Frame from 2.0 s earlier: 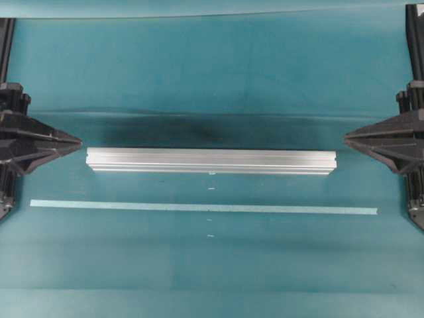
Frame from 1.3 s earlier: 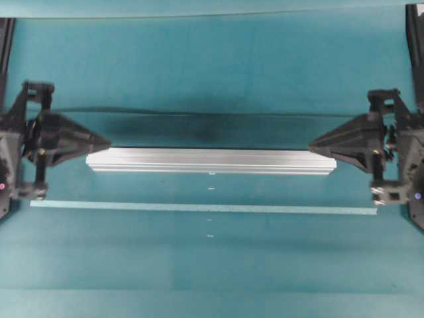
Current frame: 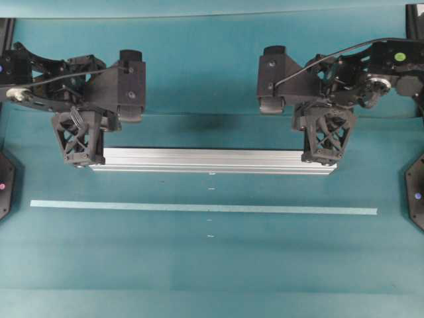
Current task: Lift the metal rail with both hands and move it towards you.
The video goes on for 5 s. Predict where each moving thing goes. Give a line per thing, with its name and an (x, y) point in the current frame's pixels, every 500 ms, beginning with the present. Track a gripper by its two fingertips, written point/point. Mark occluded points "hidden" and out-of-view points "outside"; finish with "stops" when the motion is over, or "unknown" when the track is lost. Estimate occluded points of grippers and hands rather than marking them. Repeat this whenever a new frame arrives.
silver metal rail: (211, 160) (211, 160) (211, 160) (211, 160) (211, 160) (211, 160) (211, 160) (211, 160) (211, 160) (211, 160) (212, 149)
robot's left gripper: (133, 131)/(133, 131) (135, 130)/(135, 134) (138, 115)/(133, 162) (142, 123)/(137, 168) (148, 131)/(143, 174) (152, 137)/(147, 179) (152, 143)/(147, 183) (153, 146)/(150, 185) (153, 160)/(151, 173) (153, 160)/(152, 173) (151, 150)/(150, 164)
robot's right gripper: (290, 136)/(290, 136) (289, 139)/(289, 133) (287, 163)/(285, 119) (288, 172)/(286, 129) (285, 186)/(282, 145) (284, 188)/(282, 148) (283, 188)/(282, 149) (285, 186)/(284, 147) (284, 177)/(284, 162) (284, 177)/(284, 162) (293, 171)/(293, 155)

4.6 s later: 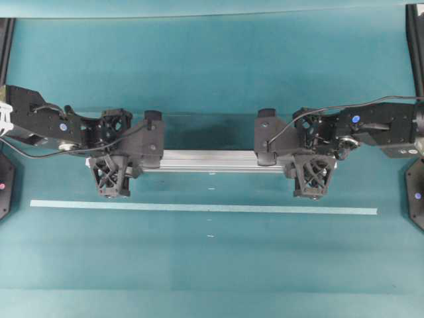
silver metal rail: (211, 160) (212, 146) (212, 131) (210, 116) (207, 107) (207, 107) (210, 113) (213, 139) (215, 165) (213, 178) (211, 184)
robot's left gripper: (154, 160)/(152, 173) (149, 146)/(148, 160) (134, 126)/(134, 143) (121, 109)/(120, 128) (120, 103)/(119, 123) (119, 102)/(119, 122) (127, 108)/(127, 128) (140, 134)/(140, 152) (147, 160)/(147, 176) (149, 173)/(148, 187) (149, 180)/(149, 194)
robot's right gripper: (285, 177)/(285, 162) (294, 166)/(294, 150) (308, 148)/(309, 130) (316, 139)/(317, 119) (316, 137)/(318, 115) (316, 136)/(317, 114) (320, 140)/(322, 119) (308, 166)/(310, 148) (297, 186)/(299, 169) (287, 198)/(289, 181) (284, 204)/(286, 188)

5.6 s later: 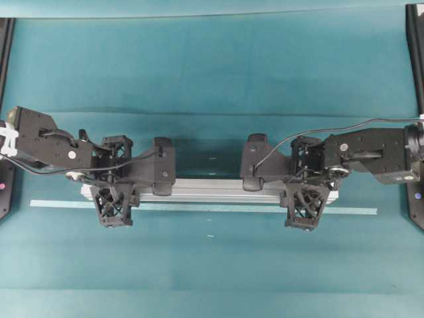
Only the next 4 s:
robot's left gripper: (150, 185)/(149, 198) (152, 186)/(152, 199) (151, 186)/(151, 199) (152, 186)/(152, 200) (151, 173)/(152, 210) (151, 176)/(152, 213) (145, 162)/(145, 204) (128, 147)/(127, 193) (113, 137)/(111, 185)
robot's right gripper: (282, 208)/(283, 192) (283, 209)/(284, 193) (282, 209)/(283, 193) (282, 209)/(283, 193) (281, 228)/(286, 189) (281, 225)/(286, 186) (278, 207)/(282, 165) (297, 191)/(299, 144) (320, 184)/(320, 132)

